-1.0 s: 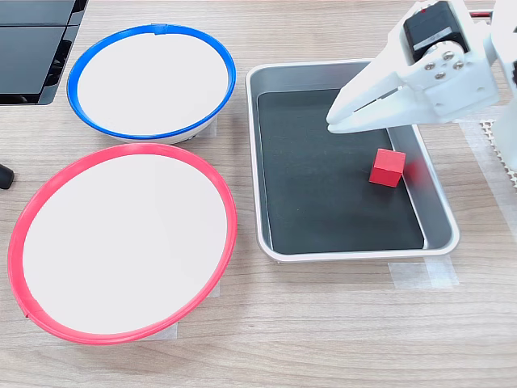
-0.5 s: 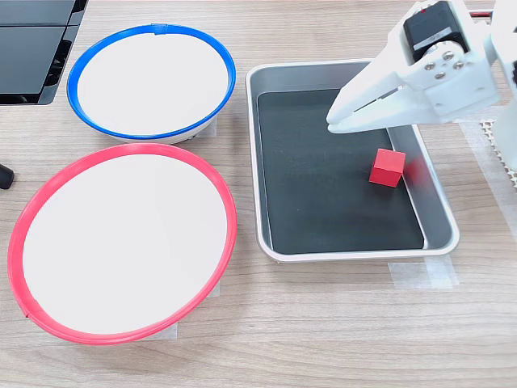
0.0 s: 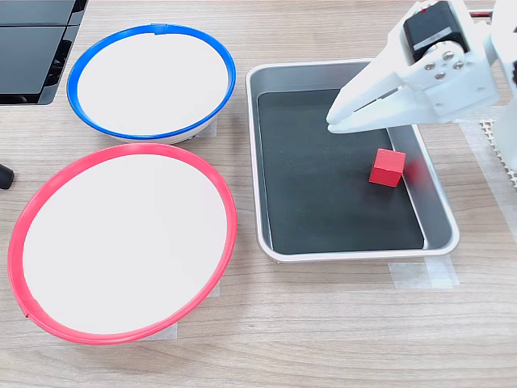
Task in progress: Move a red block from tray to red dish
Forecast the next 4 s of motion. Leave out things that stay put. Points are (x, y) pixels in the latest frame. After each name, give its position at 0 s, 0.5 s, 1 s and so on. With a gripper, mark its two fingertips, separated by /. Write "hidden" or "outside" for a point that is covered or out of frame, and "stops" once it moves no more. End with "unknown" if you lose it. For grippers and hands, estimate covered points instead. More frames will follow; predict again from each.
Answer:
red block: (388, 167) (388, 167) (388, 167) (388, 165) (349, 156) (179, 173) (98, 254) (106, 259) (110, 262)
white robot gripper: (328, 120)/(330, 129) (346, 125)/(349, 132) (375, 137)/(381, 129) (382, 173)/(389, 140) (345, 174)/(353, 151) (160, 177)/(185, 174) (108, 203)/(125, 226) (242, 159)/(250, 173) (323, 133)/(325, 141)

